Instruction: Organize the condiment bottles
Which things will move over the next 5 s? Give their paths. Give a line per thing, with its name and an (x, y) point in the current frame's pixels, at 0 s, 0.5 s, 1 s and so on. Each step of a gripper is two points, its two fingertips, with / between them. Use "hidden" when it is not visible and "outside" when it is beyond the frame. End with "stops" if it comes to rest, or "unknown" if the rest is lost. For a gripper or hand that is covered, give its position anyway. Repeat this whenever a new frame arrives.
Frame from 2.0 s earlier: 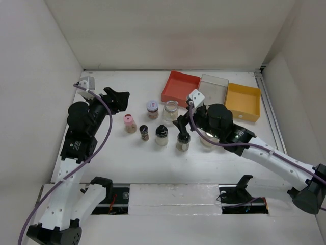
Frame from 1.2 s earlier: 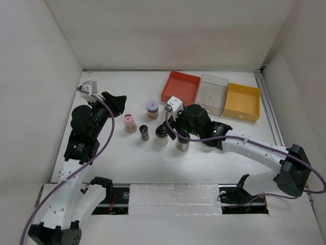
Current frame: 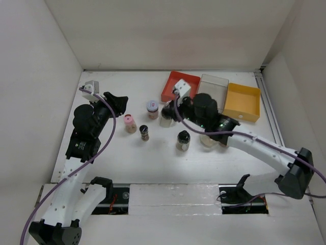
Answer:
black-capped bottle of white powder: (166, 117) (207, 74) (208, 82) (207, 84) stops
black-capped bottle of brown spice: (183, 141) (183, 141) (183, 141) (183, 141) (183, 141) (183, 141) (183, 141) (183, 141) (203, 89) (222, 85) (219, 86)
robot's right gripper: (165, 107)/(169, 103) (206, 63)/(211, 62) (207, 72)/(212, 71) (205, 75)/(210, 74) (202, 69)/(215, 65) (179, 127)/(189, 118) (177, 134)/(184, 127) (181, 134)/(184, 131) (205, 81)/(210, 80) (224, 77)/(229, 77) (219, 78)/(224, 78)

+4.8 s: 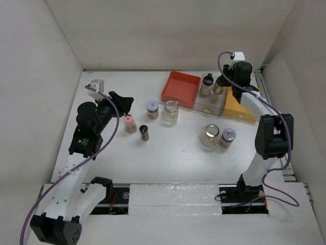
white-lidded spice jar: (227, 138) (227, 138) (227, 138) (227, 138) (227, 138) (229, 137) (218, 106) (209, 93) (205, 96) (204, 99) (204, 99)
robot's right gripper: (221, 77)/(225, 77) (218, 81)/(222, 81) (219, 74)/(232, 73) (226, 119)/(241, 121) (221, 132)/(235, 134) (222, 133)/(235, 134) (217, 88)/(230, 88) (202, 91)/(214, 90) (200, 92)/(211, 92) (198, 94)/(210, 93) (191, 80)/(197, 78)

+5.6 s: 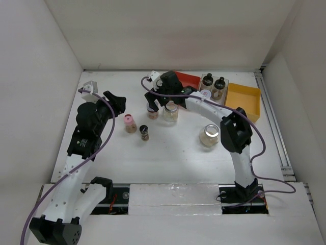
white-lidded spice jar: (152, 110) (152, 110) (156, 107) (192, 100) (223, 99) (220, 99) (215, 103) hidden (215, 103) stops
robot's left gripper: (115, 100)/(124, 97) (114, 102)/(124, 98) (115, 102)/(125, 99) (118, 101)/(128, 99) (120, 101)/(130, 99) stops
robot's right gripper: (150, 107)/(160, 96) (150, 111)/(158, 101) (149, 111)/(156, 104) (206, 73)/(218, 70) (220, 94)/(231, 94) (216, 94)/(227, 94) (210, 97)/(222, 97) (196, 88)/(208, 84) (163, 112)/(175, 103) (163, 110)/(176, 101) (166, 110)/(176, 103)

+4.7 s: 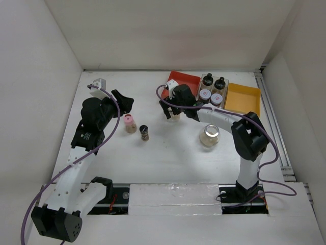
square glass jar: (173, 112) (175, 111) (210, 81) (245, 85) (239, 91) stops
round glass jar: (210, 135) (210, 135) (210, 135) (210, 135) (210, 135) (210, 135) (210, 135) (210, 135) (210, 135) (210, 135) (216, 129)
robot's right gripper: (165, 112)/(178, 104) (167, 109)/(178, 102) (230, 56)/(247, 55) (242, 77)/(256, 79) (237, 84)/(249, 87) (235, 84)/(246, 87) (234, 78)/(249, 81) (201, 109)/(218, 105) (204, 134)/(221, 130) (203, 132)/(219, 129) (208, 128)/(221, 125)

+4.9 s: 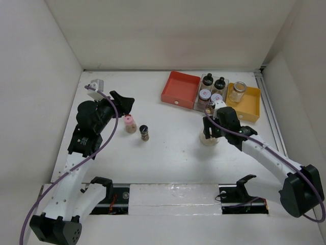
round glass jar: (210, 135) (247, 97) (258, 100) (254, 101) (249, 103) stops
pink-capped shaker: (130, 124) (130, 124) (130, 124) (130, 124) (130, 124) (130, 124) (130, 124) (130, 124) (130, 124) (135, 114) (162, 66)
robot's left gripper: (123, 100)/(133, 98) (124, 100)/(134, 98) (124, 100)/(134, 99) (124, 100)/(134, 99) (124, 100)/(134, 99) (124, 100)/(134, 99) (115, 107)/(130, 102) (121, 116)/(136, 113) (122, 117)/(132, 115) (124, 112)/(133, 110) (162, 54)/(170, 53)
robot's right gripper: (205, 131)/(217, 128) (246, 89)/(261, 94) (258, 92)/(271, 99) (254, 92)/(265, 99) (249, 96)/(260, 102) (246, 96)/(259, 104) (242, 83)/(258, 90) (197, 103)/(213, 101) (193, 105)/(210, 102) (197, 103)/(214, 100) (198, 104)/(216, 100)

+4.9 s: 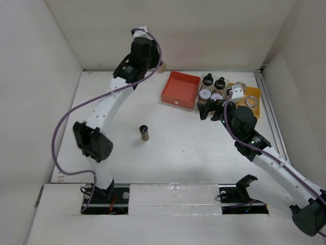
pink-capped shaker: (159, 64) (178, 72) (179, 76) (177, 81) (175, 84) stops
small black-capped pepper shaker: (144, 133) (144, 133) (144, 133) (144, 133) (144, 133) (144, 133) (144, 133) (144, 132) (144, 130) (185, 77) (189, 88)
robot's left gripper: (150, 59)/(159, 57) (172, 65)/(179, 64) (174, 71)/(181, 70) (172, 75)/(180, 75) (170, 78)/(183, 78) (169, 67)/(187, 67) (125, 61)/(146, 54) (111, 97)/(130, 90) (111, 107)/(131, 100) (133, 110)/(152, 108) (143, 115)/(160, 113)
robot's right gripper: (198, 103)/(215, 100) (197, 108)/(214, 104) (194, 111)/(211, 107) (194, 111)/(211, 107) (194, 112)/(211, 108) (192, 114)/(208, 109) (153, 135)/(165, 122) (141, 139)/(150, 128) (139, 129)/(144, 123) (182, 69)/(190, 66) (186, 85)/(193, 83)

